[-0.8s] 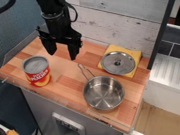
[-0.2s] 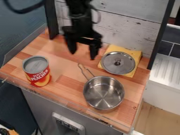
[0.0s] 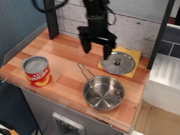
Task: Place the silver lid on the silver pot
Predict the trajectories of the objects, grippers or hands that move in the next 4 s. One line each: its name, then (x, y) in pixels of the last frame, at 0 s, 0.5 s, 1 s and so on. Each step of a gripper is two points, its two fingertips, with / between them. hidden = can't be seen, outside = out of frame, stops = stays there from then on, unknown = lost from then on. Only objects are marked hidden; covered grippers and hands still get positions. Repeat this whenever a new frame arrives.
silver lid: (118, 63) (118, 63) (118, 63) (119, 64) (117, 69) (114, 74) (107, 85) (108, 89) (106, 92)
black robot gripper: (87, 53)/(105, 59) (104, 56)/(123, 62) (111, 59)/(128, 67) (114, 64)/(122, 67) (113, 69)/(119, 71) (109, 74)/(116, 76) (102, 85)/(109, 88) (104, 89)/(110, 91) (102, 92)/(109, 94)

